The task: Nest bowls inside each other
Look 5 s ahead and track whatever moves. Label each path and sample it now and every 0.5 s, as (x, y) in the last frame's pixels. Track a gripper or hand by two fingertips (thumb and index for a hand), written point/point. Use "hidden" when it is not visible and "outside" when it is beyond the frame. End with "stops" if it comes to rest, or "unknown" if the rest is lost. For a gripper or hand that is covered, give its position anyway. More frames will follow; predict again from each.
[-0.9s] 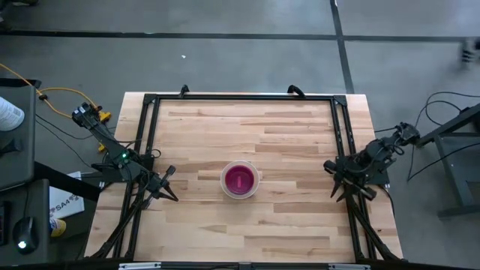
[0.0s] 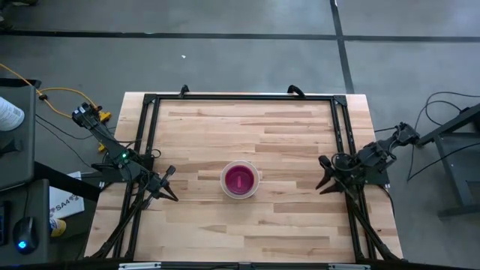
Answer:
human hand: outside outside outside outside outside outside outside outside (1, 254)/(10, 237) (7, 239)/(13, 226) (10, 237)/(15, 225)
robot's right gripper: (320, 193)/(317, 189) (317, 191)/(314, 187) (316, 188)/(313, 184) (314, 190)/(311, 186) (317, 200)/(313, 196) stops

